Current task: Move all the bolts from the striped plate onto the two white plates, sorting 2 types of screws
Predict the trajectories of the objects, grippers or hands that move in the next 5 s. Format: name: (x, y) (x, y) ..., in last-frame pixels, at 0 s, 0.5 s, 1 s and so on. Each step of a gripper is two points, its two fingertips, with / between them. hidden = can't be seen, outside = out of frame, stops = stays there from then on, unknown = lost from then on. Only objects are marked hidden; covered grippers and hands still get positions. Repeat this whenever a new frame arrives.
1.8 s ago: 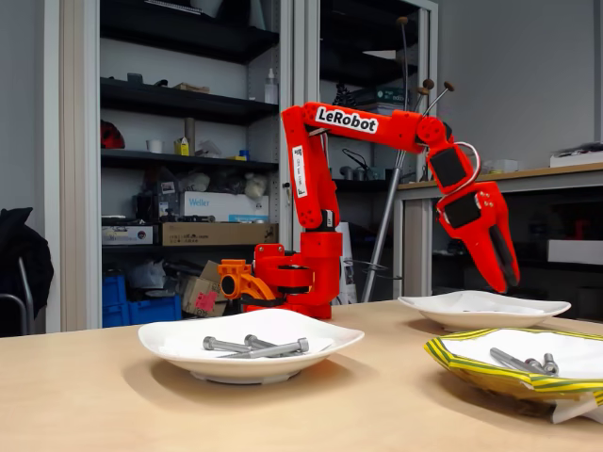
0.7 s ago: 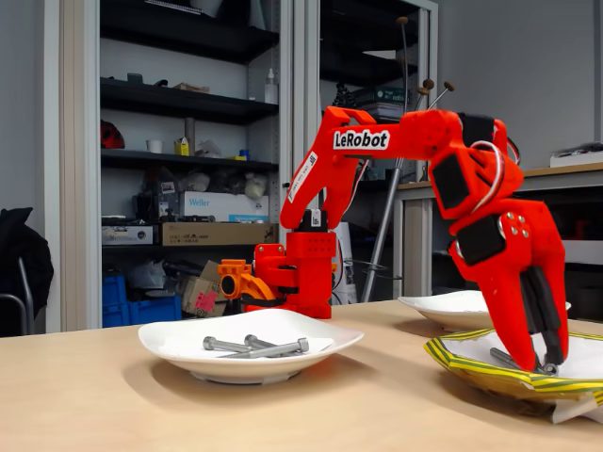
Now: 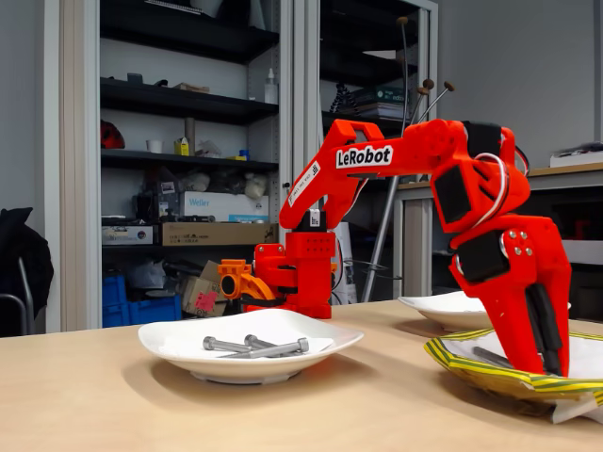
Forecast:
long silver bolt: (507, 363) (499, 357) (471, 328) (386, 284) (253, 303) (243, 341) (256, 344) stops
short silver bolt: hidden hidden (530, 363) (530, 363) (530, 363) (530, 363) (530, 363) (531, 364) (542, 367) (561, 371) (566, 372)
short silver bolt: hidden hidden (544, 364) (544, 364) (544, 364) (544, 364) (544, 364) (544, 364) (552, 366) (570, 368) (576, 370)
gripper: (561, 385)/(556, 386) (547, 377)/(545, 377) (516, 343)/(515, 344) (420, 302)/(418, 302) (266, 315)/(260, 316) (372, 309)/(359, 309) (546, 303)/(531, 306) (593, 329)/(565, 338) (572, 357)/(545, 365) (577, 375)/(560, 380) (572, 371)/(560, 374)

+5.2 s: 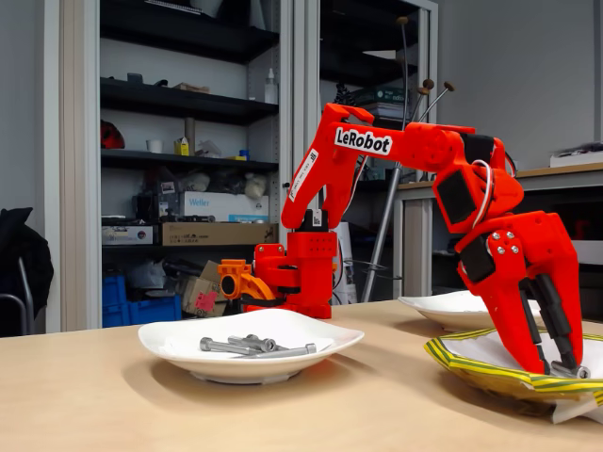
short silver bolt: (563, 371) (550, 371) (536, 370) (517, 363) (510, 346) (510, 287) (493, 269) (466, 295) (449, 310) stops
short silver bolt: (575, 370) (569, 369) (551, 368) (537, 363) stops
gripper: (573, 375)/(557, 379) (533, 390)/(521, 393) (505, 394)/(504, 394) (499, 364)/(498, 364) (498, 343)/(497, 344) (504, 272)/(503, 272) (469, 271)/(465, 273) (518, 270)/(502, 276) (564, 323)/(540, 329) (565, 347)/(537, 352) (552, 351)/(525, 356)

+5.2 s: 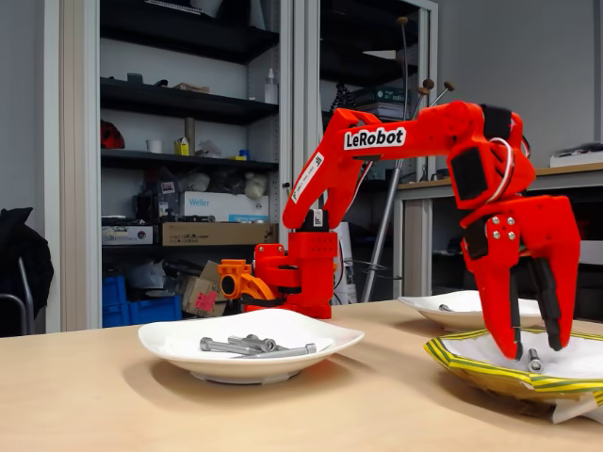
short silver bolt: (535, 361) (551, 363) (548, 322) (517, 274) (476, 286) hidden hidden hidden hidden hidden hidden
gripper: (557, 353)/(530, 358) (560, 370)/(555, 370) (555, 327)/(553, 328) (530, 267)/(529, 267) (479, 290)/(473, 292) (489, 268)/(481, 270) (438, 268)/(438, 268) (383, 308)/(383, 308) (363, 324)/(363, 324) (360, 334)/(360, 334) (360, 334)/(360, 334)

